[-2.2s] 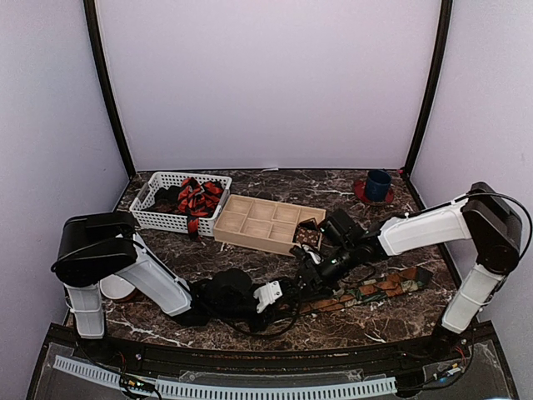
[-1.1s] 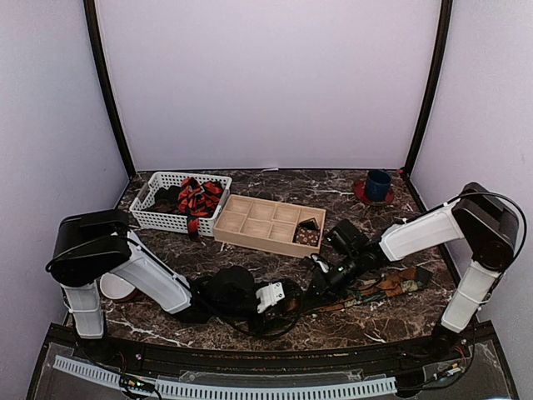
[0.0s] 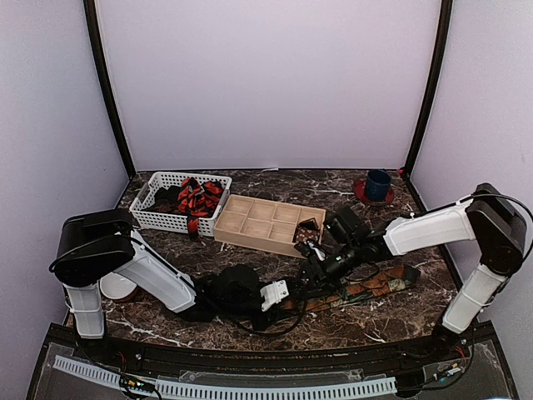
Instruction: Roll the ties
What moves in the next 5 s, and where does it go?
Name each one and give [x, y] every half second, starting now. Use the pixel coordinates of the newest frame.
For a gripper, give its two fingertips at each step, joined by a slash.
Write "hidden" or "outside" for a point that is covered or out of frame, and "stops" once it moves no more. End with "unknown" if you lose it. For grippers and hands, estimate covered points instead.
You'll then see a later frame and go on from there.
left gripper: [302, 292]/[300, 307] [302, 290]/[299, 307] [303, 286]/[300, 310] [311, 287]/[308, 308] [311, 285]/[308, 308] [311, 284]/[308, 308] [311, 282]/[308, 308] [316, 281]/[314, 304] [316, 285]/[312, 302] [316, 286]/[312, 302] [310, 276]/[308, 307]
right gripper: [297, 288]/[310, 298] [299, 295]/[308, 303] [306, 300]/[311, 304] [312, 298]/[317, 302] [313, 296]/[318, 301] [314, 294]/[320, 299] [315, 292]/[321, 298] [316, 289]/[324, 296] [313, 284]/[326, 294] [309, 285]/[323, 295] [311, 290]/[320, 297]

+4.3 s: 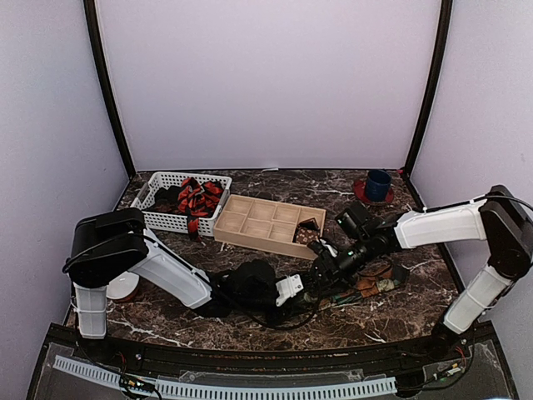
brown and green patterned tie: [355, 291] [355, 291] [354, 291] [352, 290] [348, 288] [345, 289] [338, 292] [338, 293] [339, 295] stops
left gripper: [316, 286]/[312, 302] [314, 283]/[311, 304] [305, 268]/[304, 309] [300, 259]/[301, 305] [313, 271]/[312, 308] [316, 271]/[316, 304] [309, 281]/[307, 302] [314, 285]/[311, 302] [310, 286]/[307, 303] [307, 286]/[303, 304] [303, 287]/[300, 305]
right gripper: [308, 283]/[323, 293] [311, 288]/[322, 297] [312, 293]/[319, 298] [317, 294]/[323, 299] [324, 296]/[330, 300] [321, 295]/[327, 299] [317, 286]/[327, 293] [305, 284]/[319, 295] [307, 286]/[319, 295] [310, 288]/[319, 294] [312, 289]/[319, 295]

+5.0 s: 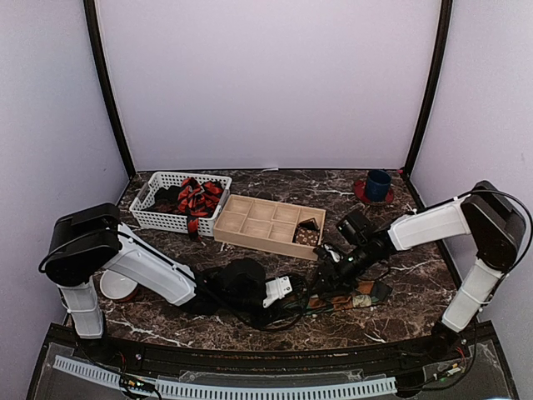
brown and green patterned tie: [340, 298] [340, 298] [334, 297] [324, 295] [318, 292] [320, 292] [323, 292] stops
left gripper: [303, 287]/[300, 305] [303, 287]/[300, 305] [294, 286]/[291, 313] [286, 282]/[283, 319] [286, 279]/[286, 316] [294, 280]/[293, 311] [299, 284]/[296, 305] stops
right gripper: [312, 289]/[319, 294] [306, 293]/[315, 300] [301, 299]/[309, 305] [298, 302]/[304, 306] [299, 301]/[304, 305] [301, 299]/[307, 303] [302, 292]/[311, 298] [300, 280]/[314, 290] [306, 292]/[312, 297] [306, 292]/[312, 297] [298, 284]/[313, 294]

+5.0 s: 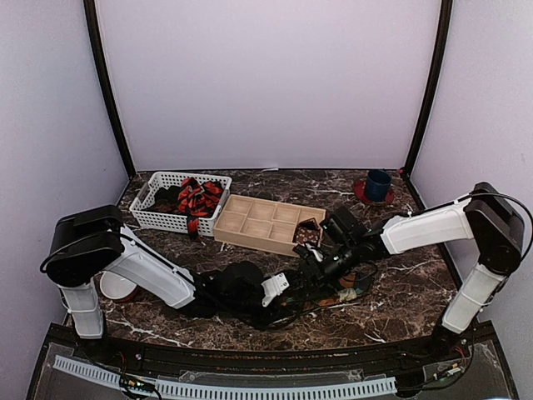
brown and green patterned tie: [326, 292] [326, 292] [325, 293] [323, 294] [320, 295] [320, 295] [319, 296] [315, 297] [315, 296] [318, 293] [318, 292]
left gripper: [301, 283]/[299, 303] [301, 283]/[299, 303] [301, 282]/[300, 305] [301, 279]/[301, 307] [301, 276]/[302, 309] [301, 280]/[301, 305] [302, 282]/[301, 304] [299, 284]/[297, 308] [303, 285]/[301, 310] [311, 284]/[308, 310] [317, 283]/[314, 305]
right gripper: [298, 284]/[313, 294] [296, 289]/[309, 298] [299, 292]/[309, 300] [304, 295]/[312, 301] [309, 298]/[315, 302] [308, 291]/[315, 296] [303, 289]/[314, 297] [302, 294]/[310, 301] [309, 296]/[314, 300] [317, 294]/[323, 298] [317, 290]/[325, 296]

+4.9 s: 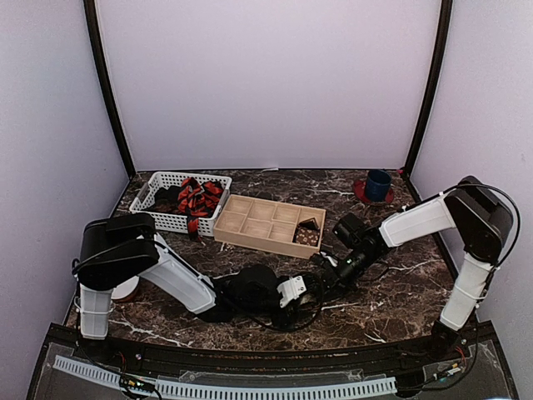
brown and green patterned tie: [318, 292] [318, 291] [318, 291] [315, 291] [313, 292] [312, 290] [310, 292] [307, 293] [305, 295] stops
left gripper: [317, 283]/[314, 306] [316, 283]/[313, 303] [314, 283]/[312, 302] [313, 280]/[311, 303] [312, 274]/[311, 305] [315, 262]/[318, 298] [317, 271]/[316, 298] [312, 274]/[310, 301] [310, 276]/[307, 304] [309, 279]/[306, 303] [304, 283]/[301, 305]
right gripper: [319, 293]/[325, 298] [313, 282]/[326, 290] [307, 279]/[323, 289] [312, 282]/[323, 289] [316, 283]/[323, 288] [319, 285]/[325, 290] [317, 282]/[328, 291] [316, 286]/[324, 292] [317, 293]/[323, 297] [316, 294]/[322, 298] [312, 294]/[318, 299]

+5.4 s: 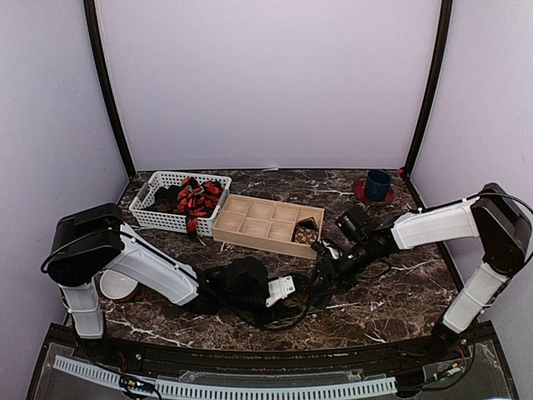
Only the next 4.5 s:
left gripper: [306, 285]/[303, 304] [308, 286]/[305, 305] [305, 285]/[298, 318] [297, 277]/[293, 321] [298, 271]/[299, 314] [304, 269]/[307, 308] [310, 277]/[310, 306] [314, 286]/[311, 307] stops
right gripper: [311, 286]/[321, 292] [300, 286]/[315, 296] [303, 291]/[312, 298] [307, 294]/[314, 299] [312, 295]/[318, 299] [312, 293]/[318, 298] [315, 290]/[321, 295] [319, 283]/[328, 291] [319, 283]/[329, 292] [311, 284]/[325, 295]

